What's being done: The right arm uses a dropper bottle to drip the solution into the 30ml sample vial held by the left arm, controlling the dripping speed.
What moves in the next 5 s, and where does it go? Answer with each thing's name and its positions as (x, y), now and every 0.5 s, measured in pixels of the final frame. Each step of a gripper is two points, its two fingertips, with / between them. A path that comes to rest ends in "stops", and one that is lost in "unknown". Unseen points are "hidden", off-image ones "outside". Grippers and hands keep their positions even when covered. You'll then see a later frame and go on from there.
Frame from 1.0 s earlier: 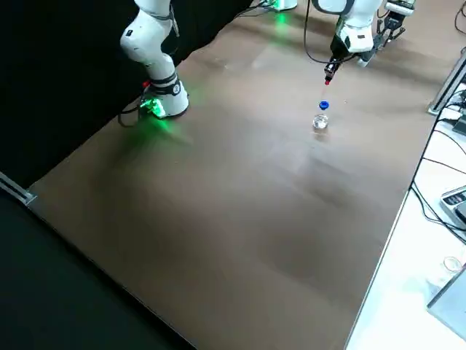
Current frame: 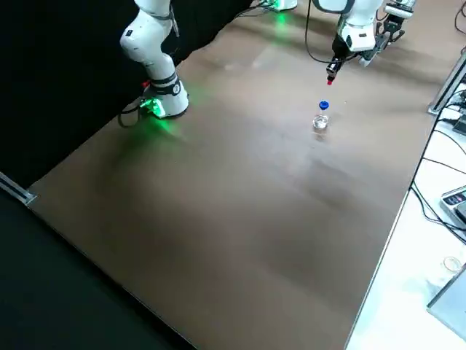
robot's left gripper: (378, 46)/(384, 48) (374, 42)/(391, 48) (376, 41)/(392, 47) (380, 26)/(397, 32) (391, 1)/(409, 3) outside outside outside outside outside outside

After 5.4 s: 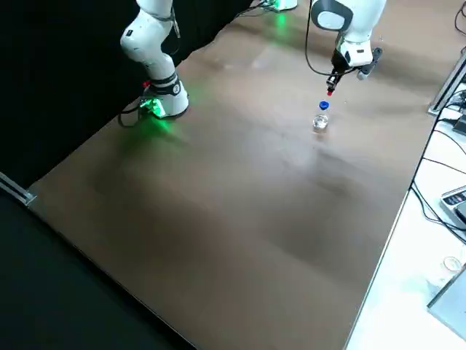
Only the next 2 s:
dropper with red bulb: (328, 97) (326, 101) (324, 104) stops
robot's right gripper: (331, 90)/(331, 89) (329, 93)/(331, 90) (330, 94)/(339, 80) (314, 59)/(328, 42) (285, 24)/(301, 6)

